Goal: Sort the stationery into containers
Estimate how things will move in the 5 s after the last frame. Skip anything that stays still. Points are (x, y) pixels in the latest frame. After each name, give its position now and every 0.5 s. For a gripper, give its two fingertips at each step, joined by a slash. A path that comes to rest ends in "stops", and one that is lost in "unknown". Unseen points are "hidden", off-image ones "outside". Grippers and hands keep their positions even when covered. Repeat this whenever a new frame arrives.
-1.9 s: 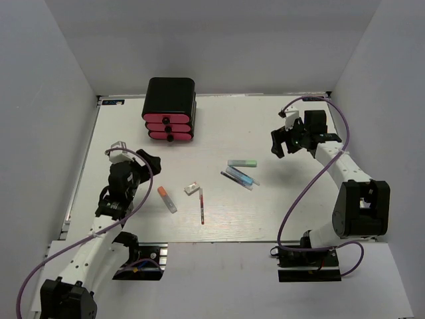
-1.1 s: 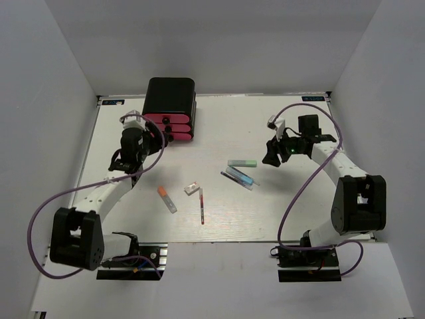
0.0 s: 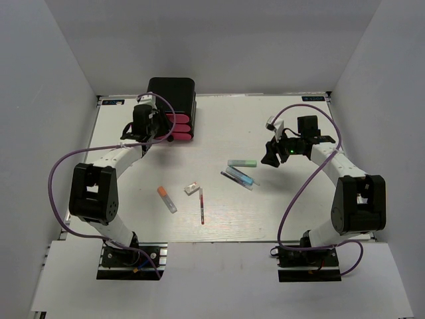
pink top drawer: (167, 116) (167, 116) (167, 117) (165, 124) stops
green highlighter: (242, 163) (242, 163) (242, 163) (242, 163) (242, 163) (242, 163) (237, 158) (201, 121) (176, 115) (161, 116) (164, 124)
robot's left gripper: (163, 126)/(171, 124) (159, 122)/(172, 119) (163, 122)/(169, 120) (158, 135)/(169, 133) (155, 137)/(170, 135) (147, 148)/(164, 145) (144, 179)/(160, 169) (145, 194)/(160, 181) (147, 198)/(161, 185) (149, 197)/(163, 184) (153, 203)/(167, 190)
robot's right gripper: (261, 161)/(267, 152) (261, 161)/(267, 152) (261, 162)/(266, 153) (256, 170)/(260, 156) (251, 171)/(253, 158) (250, 166)/(250, 153) (244, 160)/(244, 160) (204, 123)/(204, 118) (172, 115)/(173, 110) (166, 116)/(168, 111) (166, 116)/(169, 108)

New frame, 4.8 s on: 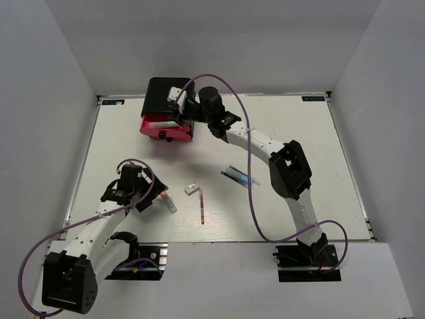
orange highlighter: (167, 199) (167, 199) (167, 200) (169, 189) (177, 154) (174, 117) (166, 115) (164, 117) (165, 122) (165, 125) (165, 126)
robot's left gripper: (152, 201)/(166, 188) (154, 205)/(168, 193) (159, 200)/(171, 193) (166, 200)/(170, 197) (176, 155)/(179, 151) (170, 117)/(172, 112) (160, 114)/(162, 109) (160, 120)/(163, 113) (158, 123)/(164, 108) (147, 135)/(150, 131) (147, 170)/(155, 160)
robot's right gripper: (166, 117)/(169, 108) (177, 123)/(180, 115) (207, 130)/(212, 120) (222, 148)/(233, 131) (239, 159)/(239, 159) (240, 164)/(240, 164) (242, 165)/(242, 165) (244, 164)/(244, 164) (243, 166)/(244, 164) (240, 181)/(240, 179) (235, 174)/(236, 173)

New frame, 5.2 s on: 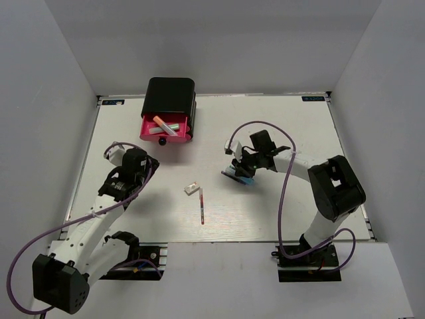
orange highlighter: (165, 127) (165, 128) (165, 129) (165, 130) (163, 130) (163, 130) (162, 132) (162, 136) (162, 136) (162, 135) (163, 128)
blue highlighter: (240, 176) (240, 176) (240, 176) (240, 177) (241, 178) (240, 178) (206, 130) (169, 121) (164, 116) (162, 127) (159, 121)
robot's left gripper: (147, 170)/(155, 160) (151, 172)/(161, 159) (156, 171)/(166, 158) (159, 162)/(169, 149) (158, 161)/(167, 148) (158, 161)/(167, 147) (158, 159)/(168, 145) (157, 157)/(167, 144) (156, 157)/(166, 144) (158, 155)/(168, 142) (159, 143)/(169, 131)
robot's right gripper: (235, 174)/(236, 173) (234, 174)/(235, 171) (234, 174)/(236, 170) (235, 177)/(236, 172) (239, 180)/(240, 174) (239, 179)/(239, 177) (203, 124)/(204, 121) (166, 122)/(167, 120) (161, 118)/(162, 116) (163, 120)/(167, 111) (199, 119)/(204, 110)

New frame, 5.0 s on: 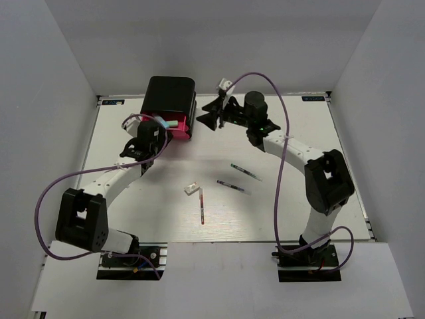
pink top drawer: (164, 123) (165, 119) (165, 115) (165, 115) (165, 115) (165, 115) (165, 114) (165, 112) stops
robot's left gripper: (159, 144)/(169, 132) (162, 136)/(172, 124) (165, 131)/(175, 119) (170, 131)/(177, 123) (165, 141)/(172, 135) (162, 134)/(171, 128) (165, 131)/(170, 128) (160, 137)/(169, 132) (157, 129)/(166, 123) stops
robot's right gripper: (196, 117)/(201, 108) (226, 129)/(233, 121) (237, 132)/(243, 124) (240, 139)/(246, 131) (241, 147)/(246, 139) stops

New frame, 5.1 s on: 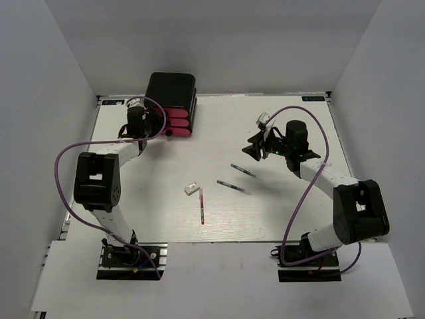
robot's left gripper: (159, 127)/(167, 122) (164, 123)/(171, 120) (166, 125)/(174, 120) (169, 126)/(175, 123) (170, 125)/(174, 123) (170, 132)/(174, 130) (166, 141)/(175, 136) (161, 149)/(172, 142) (147, 174)/(159, 164) (143, 188)/(155, 176) (143, 189)/(155, 177)
robot's right gripper: (242, 149)/(247, 140) (242, 150)/(247, 141) (242, 151)/(247, 143) (242, 152)/(247, 144) (242, 151)/(247, 143) (242, 151)/(247, 143) (241, 155)/(246, 147) (226, 168)/(225, 158) (198, 181)/(195, 174) (194, 191)/(190, 182) (194, 188)/(192, 183)

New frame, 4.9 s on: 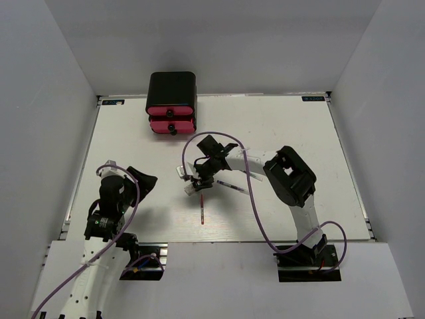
white eraser: (192, 189) (187, 169) (183, 145) (180, 125) (182, 115) (184, 111) (188, 113) (185, 116) (185, 118) (183, 114) (184, 114)
robot's left gripper: (143, 189)/(155, 177) (144, 190)/(156, 178) (145, 189)/(157, 177) (148, 188)/(159, 177) (151, 188)/(161, 177) stops
robot's right gripper: (195, 190)/(191, 182) (192, 179)/(190, 173) (188, 138)/(188, 132) (187, 117)/(188, 111) (188, 115)/(188, 109) (188, 112)/(187, 107) (193, 116)/(192, 111) (189, 118)/(188, 114) (189, 120)/(188, 116) (187, 116)/(186, 112) (188, 115)/(187, 111)

